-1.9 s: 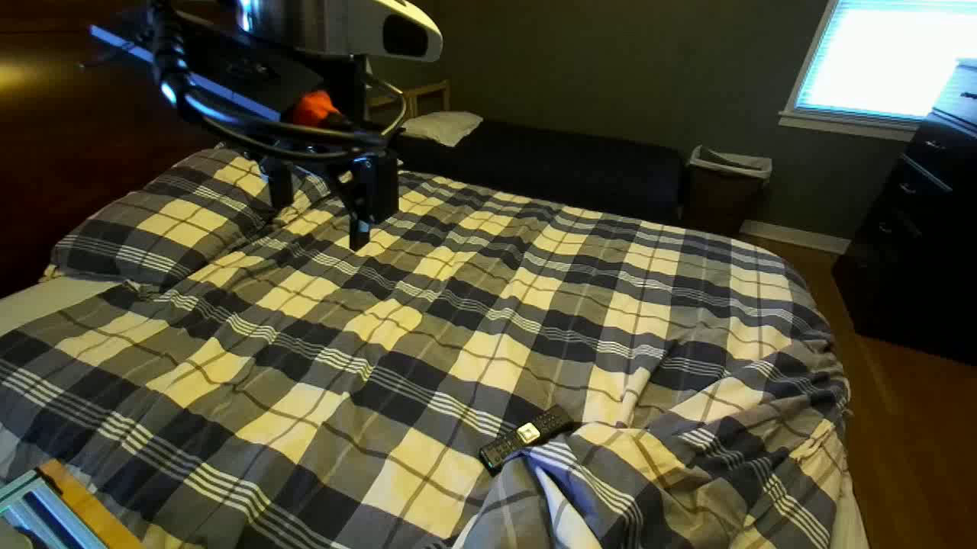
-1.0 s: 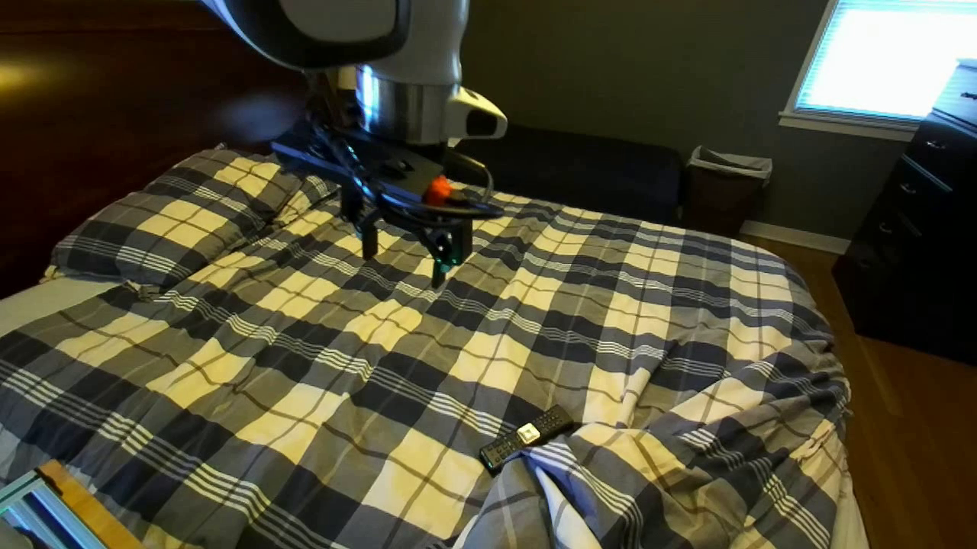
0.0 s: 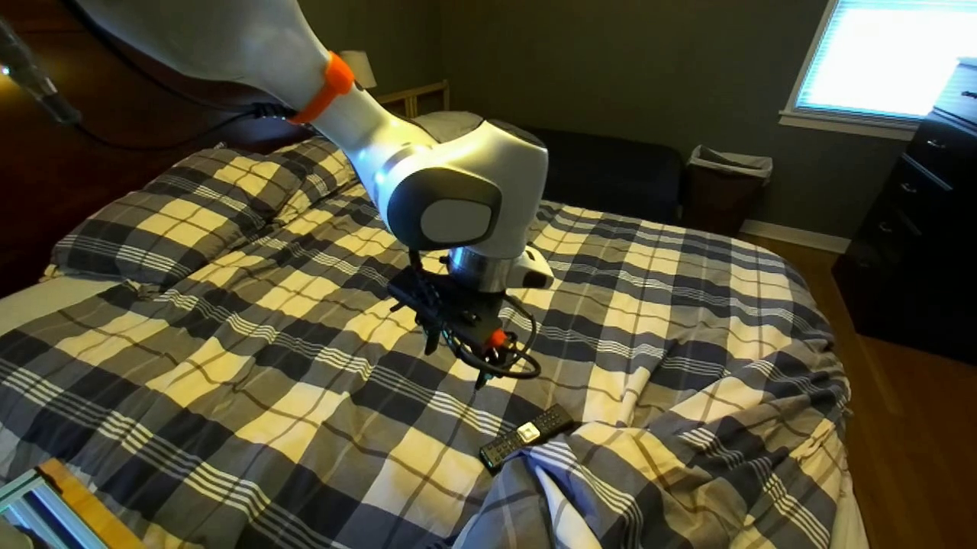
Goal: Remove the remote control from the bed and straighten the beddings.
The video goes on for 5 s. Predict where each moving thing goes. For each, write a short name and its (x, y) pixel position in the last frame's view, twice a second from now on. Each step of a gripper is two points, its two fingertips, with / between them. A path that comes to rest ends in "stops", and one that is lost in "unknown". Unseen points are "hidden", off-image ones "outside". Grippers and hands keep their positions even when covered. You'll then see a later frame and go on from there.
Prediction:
black remote control: (527, 436) (527, 436) (527, 436) (527, 436) (527, 437) (536, 431) (554, 412) (582, 383) (652, 477) hidden hidden
gripper: (479, 387)/(433, 356) (508, 411)/(467, 379) (524, 446)/(490, 411) (536, 449)/(507, 416) (537, 454)/(513, 425) (537, 454)/(521, 435) (559, 426)/(542, 407) (588, 393)/(567, 373) (669, 491)/(635, 463) outside outside/(667, 543)

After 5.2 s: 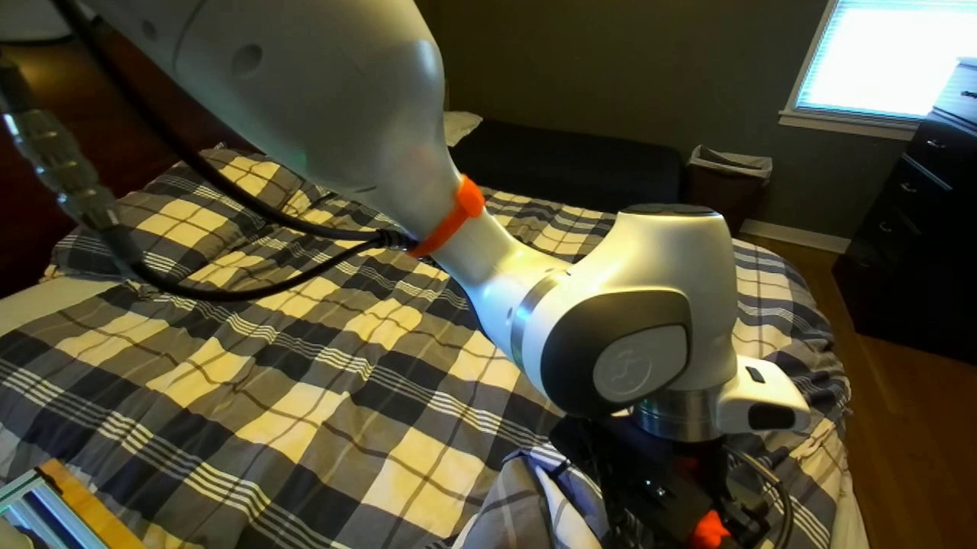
gripper: outside/(667, 544) outside outside outside outside outside outside outside outside outside outside

